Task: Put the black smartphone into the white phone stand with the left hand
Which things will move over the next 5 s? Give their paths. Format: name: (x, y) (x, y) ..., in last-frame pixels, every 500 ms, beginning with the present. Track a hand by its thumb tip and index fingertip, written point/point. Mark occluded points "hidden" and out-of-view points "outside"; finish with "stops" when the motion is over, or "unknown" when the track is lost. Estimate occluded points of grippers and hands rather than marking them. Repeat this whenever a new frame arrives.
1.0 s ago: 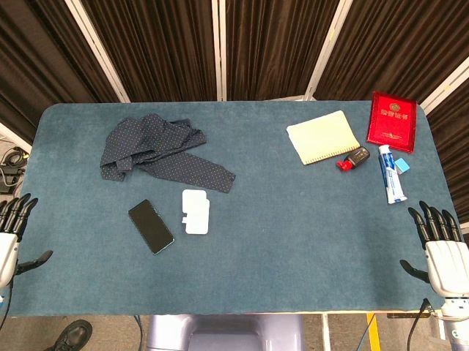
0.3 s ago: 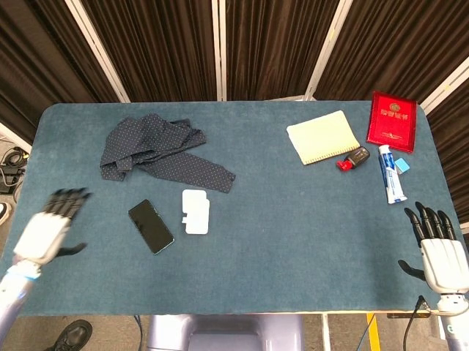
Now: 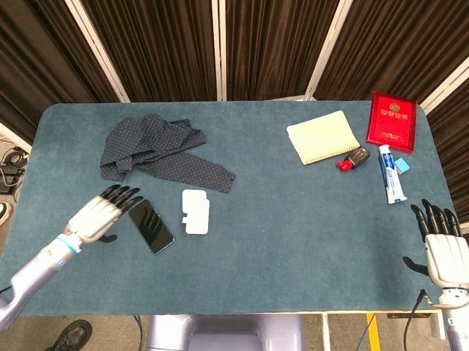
black smartphone: (151, 227) (151, 227) (151, 227) (151, 227) (150, 224) (146, 216) (153, 192) (180, 183) (189, 189) (193, 192) (194, 193)
left robot hand: (116, 237)/(143, 197) (131, 237)/(160, 209) (138, 241)/(168, 216) (142, 243)/(170, 220) (142, 239)/(170, 218) (139, 231)/(165, 212) (148, 211)/(173, 198) (172, 201)/(201, 198) (180, 204)/(208, 206) (183, 208)/(211, 210) (185, 210)/(212, 212)
right robot hand: (404, 257)/(411, 205) (407, 257)/(415, 205) (410, 257)/(420, 205) (412, 257)/(421, 204) (411, 257)/(421, 205) (411, 258)/(421, 205) (411, 258)/(423, 205) (417, 258)/(429, 205) (418, 258)/(431, 205) stops

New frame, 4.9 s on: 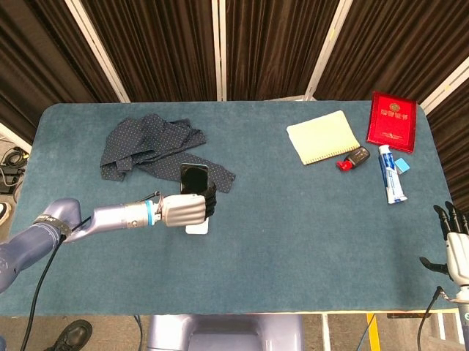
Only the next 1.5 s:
left robot hand: (185, 210)/(213, 212) (185, 211)/(212, 214) (185, 214)/(224, 209) (179, 208)/(218, 195)

